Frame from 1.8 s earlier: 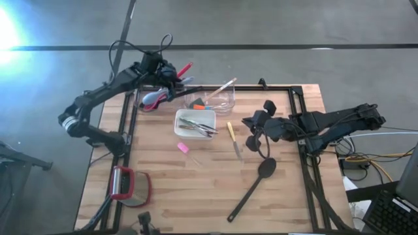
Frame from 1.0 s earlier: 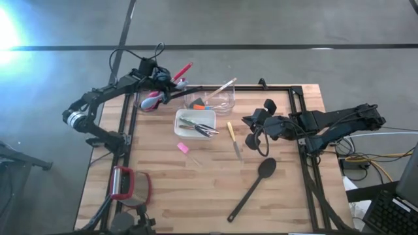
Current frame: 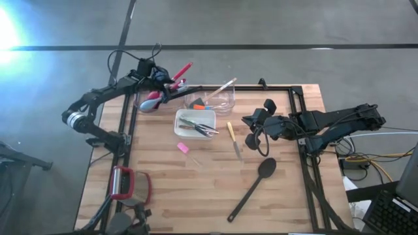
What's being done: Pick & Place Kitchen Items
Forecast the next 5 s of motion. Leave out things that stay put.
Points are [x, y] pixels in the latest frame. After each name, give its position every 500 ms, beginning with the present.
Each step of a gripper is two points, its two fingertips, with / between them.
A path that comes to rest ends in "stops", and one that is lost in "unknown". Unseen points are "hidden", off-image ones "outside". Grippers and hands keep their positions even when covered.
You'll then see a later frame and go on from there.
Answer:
robot's left gripper: [175, 83]/[178, 91] [176, 74]/[179, 83] [194, 107]/[192, 119] [192, 124]/[189, 135] [184, 141]/[181, 151] [187, 144]/[184, 155] [186, 143]/[186, 153] [186, 143]/[186, 153] [183, 146]/[183, 155] [187, 143]/[187, 152] [185, 149]/[183, 158]
robot's right gripper: [242, 119]/[242, 119] [243, 120]/[243, 119] [251, 123]/[252, 122] [249, 119]/[250, 119] stops

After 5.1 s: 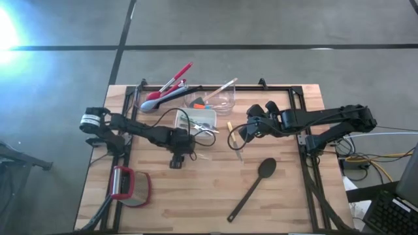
pink brush with clear handle: [195, 153] [194, 157] [195, 156] [199, 150] [208, 127] [215, 101] [215, 96] [214, 101] [211, 104] stops
robot's left gripper: [184, 152]/[183, 161] [184, 154]/[182, 162] [183, 149]/[183, 151] [185, 145]/[185, 146] [194, 140]/[193, 141] [202, 94]/[202, 95] [204, 99]/[204, 100] [202, 104]/[202, 105] [198, 94]/[200, 102] [195, 80]/[198, 90] [180, 81]/[183, 90]
robot's right gripper: [247, 117]/[248, 117] [247, 117]/[248, 117] [247, 117]/[248, 117] [247, 117]/[248, 117] [250, 121]/[250, 120] [250, 121]/[251, 120] [251, 121]/[252, 120] [252, 121]/[252, 120] [251, 121]/[252, 120] [242, 123]/[242, 122] [234, 127]/[239, 124]

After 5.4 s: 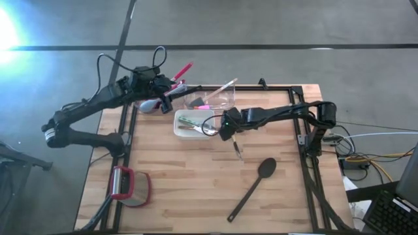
yellow-handled knife: [234, 141] [237, 141] [239, 140] [242, 139] [248, 142] [251, 138] [246, 134] [243, 132] [242, 130] [233, 124] [223, 119]
robot's left gripper: [175, 83]/[179, 93] [174, 81]/[178, 91] [175, 81]/[179, 90] [174, 81]/[178, 91] [182, 91]/[185, 100] [206, 113]/[204, 123] [220, 120]/[217, 130] [224, 122]/[222, 131] [225, 124]/[224, 127] [225, 123]/[224, 127] [214, 114]/[213, 118]
robot's right gripper: [228, 129]/[234, 126] [229, 137]/[235, 134] [231, 139]/[235, 137] [241, 135]/[241, 135] [243, 140]/[243, 140] [245, 136]/[245, 135] [240, 134]/[240, 133] [237, 131]/[237, 130] [236, 131]/[237, 130] [236, 132]/[237, 129] [240, 132]/[243, 125]

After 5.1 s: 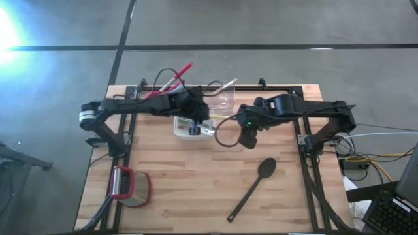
yellow-handled knife: [221, 117] [205, 127] [201, 127] [201, 123] [198, 126] stops
robot's left gripper: [209, 114]/[209, 117] [193, 123]/[192, 127] [188, 126]/[188, 129] [187, 124]/[187, 127] [185, 119]/[184, 128] [186, 109]/[186, 119] [198, 113]/[197, 125] [202, 122]/[203, 134] stops
robot's right gripper: [242, 130]/[245, 123] [246, 122]/[250, 114] [244, 121]/[248, 113] [244, 121]/[248, 113] [244, 121]/[248, 114] [244, 122]/[248, 115] [255, 154]/[256, 147] [268, 168]/[266, 163] [254, 187]/[252, 183] [249, 203]/[244, 195] [248, 198]/[247, 195]

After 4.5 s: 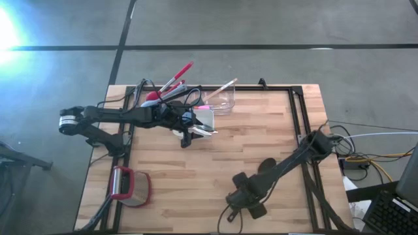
black serving spoon: [253, 187] [257, 193] [245, 173] [232, 146] [225, 129] [222, 125] [220, 125] [214, 118] [198, 98] [183, 83] [176, 84]
robot's left gripper: [203, 125]/[203, 136] [203, 125]/[203, 136] [202, 125]/[203, 136] [211, 116]/[211, 129] [216, 116]/[214, 130] [225, 122]/[221, 132] [226, 127]/[225, 131] [222, 124]/[222, 127] [196, 99]/[196, 101] [180, 85]/[181, 88] [171, 88]/[172, 90]
robot's right gripper: [249, 203]/[244, 195] [248, 198]/[247, 195] [234, 177]/[233, 173] [229, 145]/[230, 142] [223, 130]/[223, 126] [220, 126]/[221, 123] [220, 126]/[221, 123] [221, 126]/[222, 118] [232, 134]/[235, 124] stops

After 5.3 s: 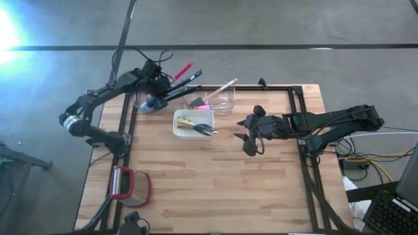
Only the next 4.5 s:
black serving spoon: [172, 89] [169, 94] stops
robot's left gripper: [167, 93]/[168, 95] [162, 98]/[163, 100] [158, 93]/[161, 100] [165, 73]/[171, 81] [180, 100]/[180, 109] [162, 124]/[162, 130] [164, 130]/[165, 134] [168, 136]/[168, 136] stops
robot's right gripper: [234, 134]/[237, 125] [234, 134]/[237, 125] [234, 134]/[237, 125] [233, 134]/[236, 125] [235, 134]/[237, 128] [250, 138]/[250, 138] [257, 139]/[257, 139] stops

